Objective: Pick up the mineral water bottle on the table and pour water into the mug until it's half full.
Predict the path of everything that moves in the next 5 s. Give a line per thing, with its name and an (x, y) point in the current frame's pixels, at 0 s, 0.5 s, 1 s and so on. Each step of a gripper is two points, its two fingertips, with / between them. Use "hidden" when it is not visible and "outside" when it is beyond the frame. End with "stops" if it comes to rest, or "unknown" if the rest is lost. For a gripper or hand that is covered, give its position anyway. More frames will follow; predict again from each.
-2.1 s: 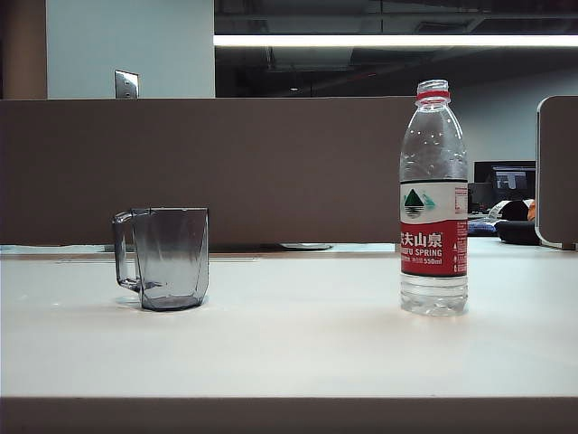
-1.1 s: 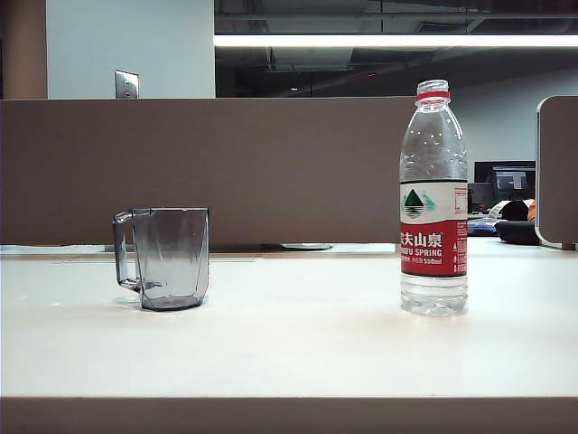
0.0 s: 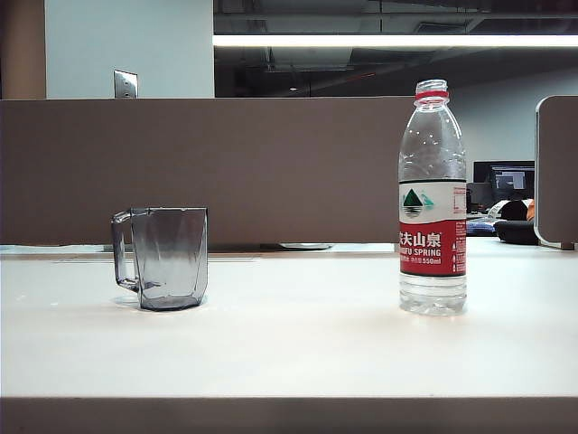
clear water bottle with red label: (433, 199) (433, 199) (433, 199) (433, 199) (433, 199) (434, 199) (435, 199) (436, 191) (414, 140) (377, 72) (323, 93)
robot's right gripper: outside (504, 100)/outside (449, 209)/(520, 217) (430, 223)/(499, 228) (406, 218)/(470, 224) (413, 235)/(479, 239) (420, 235)/(473, 238) (427, 234)/(466, 236) (411, 171)/(448, 173) (381, 106)/(414, 98) (349, 129)/(372, 105)

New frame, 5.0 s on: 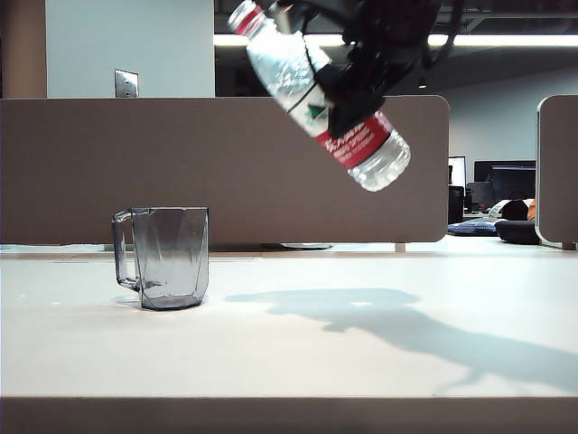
clear water bottle with red label: (318, 96) (322, 151) (294, 143) (286, 165) (291, 172) (300, 173) (302, 174) (301, 168) (298, 160) stops
robot's right gripper: (344, 137)/(366, 112) (355, 182)/(367, 150) (330, 170)/(340, 139) (326, 189)/(329, 156) (334, 191)/(333, 158) (345, 189)/(340, 156) (347, 188)/(341, 155) (344, 178)/(338, 145) (343, 175)/(337, 141) stops

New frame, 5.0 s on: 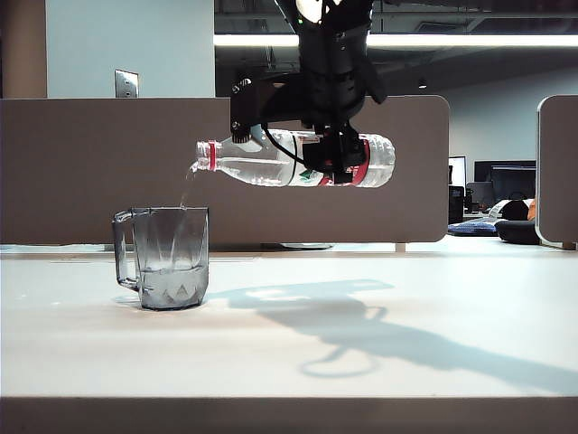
clear water bottle with red label: (297, 158) (275, 145) (290, 137) (318, 136) (379, 134) (390, 166) (392, 195) (390, 200) stops
robot's right gripper: (340, 174)/(337, 141) (302, 174)/(322, 145) (292, 169)/(328, 159) (320, 159)/(354, 152) (374, 166)/(412, 165) (381, 199)/(418, 203) (382, 226)/(421, 229) (371, 236)/(433, 239) (376, 222)/(441, 225) (404, 160)/(481, 168) outside

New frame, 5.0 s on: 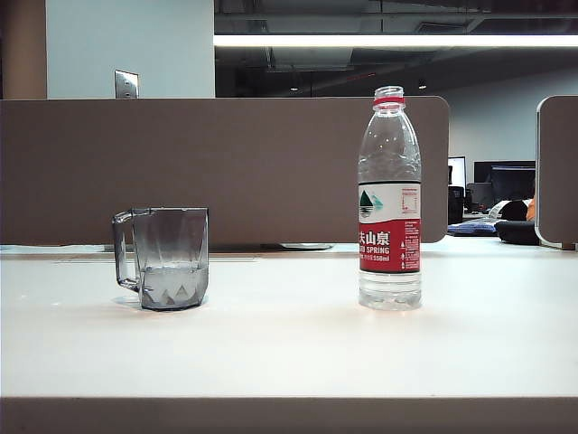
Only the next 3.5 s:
robot's left gripper: outside outside (30, 97)/(30, 97) (9, 103)/(9, 103) outside outside outside outside

